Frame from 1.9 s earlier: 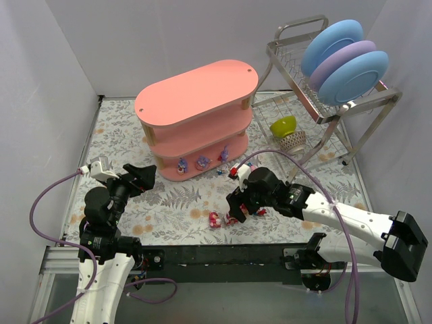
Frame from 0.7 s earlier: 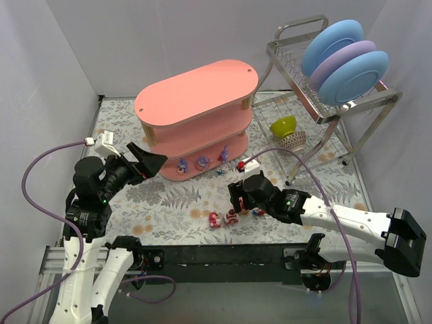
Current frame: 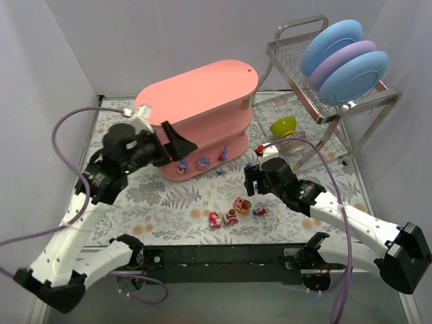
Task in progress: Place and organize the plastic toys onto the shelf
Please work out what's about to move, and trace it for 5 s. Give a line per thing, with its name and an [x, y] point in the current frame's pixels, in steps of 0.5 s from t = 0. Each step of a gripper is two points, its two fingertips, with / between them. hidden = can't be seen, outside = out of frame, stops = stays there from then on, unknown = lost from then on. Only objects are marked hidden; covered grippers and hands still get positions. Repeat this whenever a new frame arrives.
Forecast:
robot's left gripper: [178, 152]/[197, 146] [215, 191]/[243, 189] [218, 215]/[240, 216] [223, 211]/[240, 211] [227, 211]/[235, 210] [225, 209]/[234, 208] [214, 172]/[224, 170] [186, 142]/[196, 140] [177, 137]/[187, 135] [174, 140]/[184, 138] [174, 136]/[183, 134]
robot's right gripper: [245, 183]/[264, 177] [256, 177]/[276, 172] [264, 178]/[284, 175] [264, 180]/[285, 176] stops

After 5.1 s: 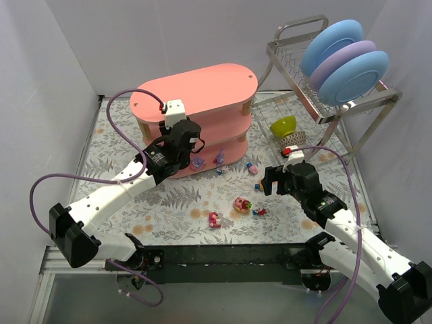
robot's left gripper: [173, 135]/[183, 133] [172, 132]/[183, 130] [172, 134]/[187, 132] [171, 142]/[192, 137] [181, 144]/[203, 139] [183, 140]/[206, 138] [177, 141]/[200, 139] [177, 142]/[201, 140] [196, 175]/[221, 174] [200, 217]/[222, 216] [214, 216]/[228, 216]

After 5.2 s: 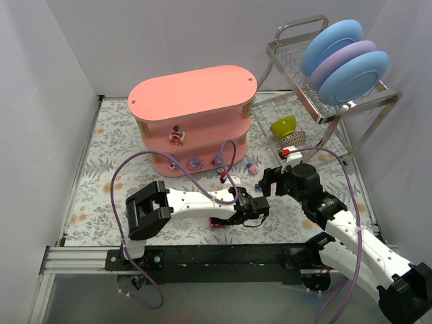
pink bear toy: [215, 219] [211, 222] [208, 225] [207, 227] [208, 229] [208, 226] stops
robot's left gripper: [214, 217]/[224, 217] [210, 218]/[217, 219] [203, 221]/[211, 222] [204, 222]/[208, 222] [206, 223]/[208, 223] [206, 211]/[208, 211] [204, 212]/[214, 211] [200, 218]/[215, 216] [196, 220]/[211, 218] [202, 219]/[213, 217] [203, 219]/[212, 218]

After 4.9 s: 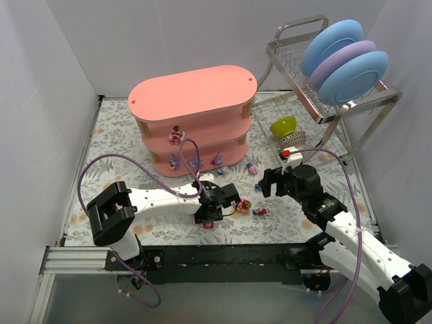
pink bear toy: [209, 223] [209, 223] [208, 222] [211, 215] [212, 215] [213, 215] [213, 215] [213, 215] [212, 196] hidden [203, 134]
robot's left gripper: [203, 219]/[213, 218] [206, 218]/[208, 217] [204, 215]/[207, 215] [208, 205]/[210, 205] [208, 209]/[213, 209] [205, 205]/[217, 205] [203, 208]/[218, 207] [206, 210]/[215, 209] [205, 193]/[215, 191] [197, 144]/[209, 143] [197, 131]/[209, 132]

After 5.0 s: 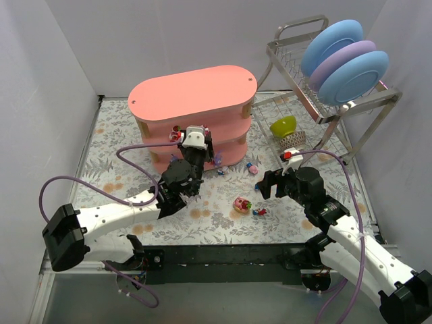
robot's left gripper: [197, 130]/[208, 131] [196, 127]/[207, 128] [198, 128]/[208, 129] [193, 125]/[204, 125] [191, 125]/[202, 125] [191, 126]/[203, 125] [190, 127]/[207, 127] [188, 127]/[213, 128] [209, 149]/[236, 153] [221, 186]/[246, 193] [230, 200]/[255, 196]

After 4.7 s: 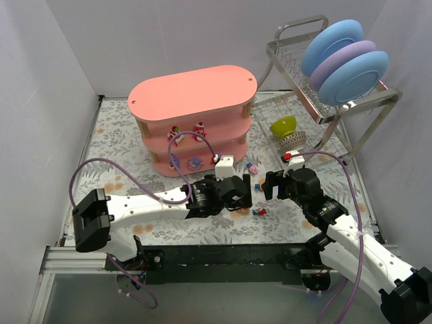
robot's left gripper: [225, 195]/[250, 195] [226, 203]/[250, 199] [220, 207]/[243, 204] [221, 206]/[242, 204] [230, 206]/[244, 205] [230, 206]/[239, 205] [229, 204]/[237, 204] [232, 175]/[242, 174] [213, 143]/[223, 142] [211, 128]/[220, 128] [216, 129]/[225, 129]

